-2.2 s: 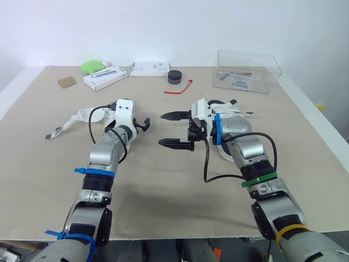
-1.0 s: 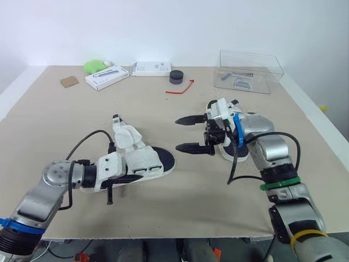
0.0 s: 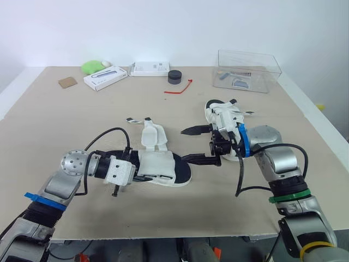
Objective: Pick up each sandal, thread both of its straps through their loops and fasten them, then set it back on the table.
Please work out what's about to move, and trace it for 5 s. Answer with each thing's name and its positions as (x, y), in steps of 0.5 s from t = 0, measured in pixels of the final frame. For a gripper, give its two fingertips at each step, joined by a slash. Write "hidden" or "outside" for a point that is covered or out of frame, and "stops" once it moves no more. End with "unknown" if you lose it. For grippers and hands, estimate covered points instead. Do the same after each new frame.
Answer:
white and black sandal: (148, 163) (148, 160) (149, 159) (148, 159) (147, 159) (147, 159) (147, 159) (147, 159) (142, 162) (138, 148) (137, 149)
left gripper: (152, 176)/(153, 180) (146, 157)/(149, 194) (136, 158)/(142, 188) (135, 124)/(143, 140) (146, 124)/(142, 129) (155, 124)/(149, 133) (155, 119)/(151, 124) (154, 121)/(152, 123) (150, 124)/(149, 126) (146, 110)/(145, 112) (147, 111)/(146, 113)
right gripper: (181, 133)/(181, 159) (179, 134)/(180, 160) (182, 150)/(182, 153) (176, 162)/(176, 165) (175, 164)/(175, 167) (173, 163)/(174, 166) (174, 164)/(174, 167) (174, 165)/(174, 168) (172, 164)/(173, 167) (162, 154)/(162, 158) (169, 153)/(170, 156)

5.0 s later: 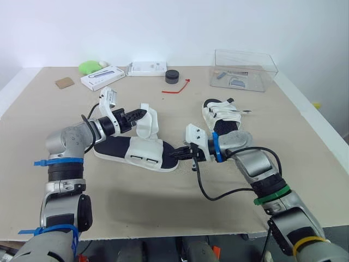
white and black sandal: (137, 149) (135, 150) (133, 151) (131, 152) stops
left gripper: (147, 111)/(146, 113) (143, 111)/(142, 114) (141, 113)/(142, 115) (139, 115)/(141, 117) (133, 132)/(132, 135) (136, 134)/(134, 136) (139, 122)/(136, 125) (141, 108)/(137, 112) (142, 98)/(139, 102) (142, 94)/(140, 97) (141, 116)/(140, 119)
right gripper: (169, 153)/(170, 156) (162, 158)/(162, 162) (161, 157)/(162, 160) stops

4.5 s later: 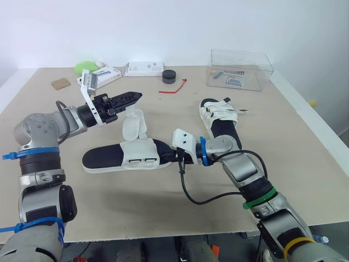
left gripper: (142, 94)/(140, 97) (141, 116)/(140, 119) (140, 138)/(139, 141) (139, 156)/(139, 159) (140, 156)/(138, 158) (139, 153)/(137, 157) (137, 148)/(134, 155) (130, 147)/(132, 163) (126, 166)/(132, 176) (128, 173)/(134, 179) (136, 173)/(139, 176)

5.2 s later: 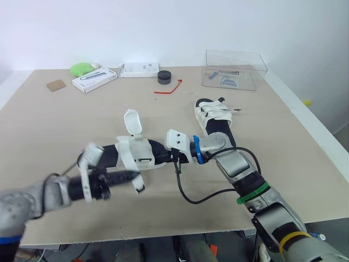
left gripper: (139, 172)/(140, 174) (128, 132)/(126, 134) (132, 141)/(130, 144) (129, 140)/(128, 143) (128, 139)/(127, 141) (128, 141)/(126, 143) (128, 144)/(126, 145) (129, 144)/(128, 146) (127, 142)/(125, 143) (126, 139)/(125, 141) (130, 147)/(128, 148)

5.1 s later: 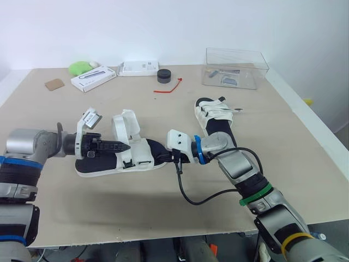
left gripper: (131, 147)/(129, 148) (132, 145)/(130, 146) (131, 152)/(129, 153) (131, 153)/(129, 154) (132, 150)/(130, 152) (133, 147)/(131, 149) (134, 150)/(132, 152) (136, 154)/(134, 156) (125, 158)/(127, 165) (117, 170)/(123, 183) (118, 176)/(127, 188)

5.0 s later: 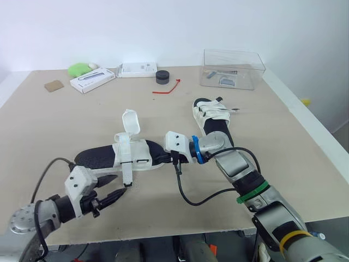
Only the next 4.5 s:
left gripper: (118, 176)/(127, 188) (125, 174)/(136, 182) (132, 186)/(136, 190) (132, 190)/(133, 197) (129, 189)/(129, 203) (127, 188)/(125, 210) (135, 190)/(132, 208) (137, 183)/(135, 193) (131, 161)/(132, 163) (130, 135)/(129, 138)

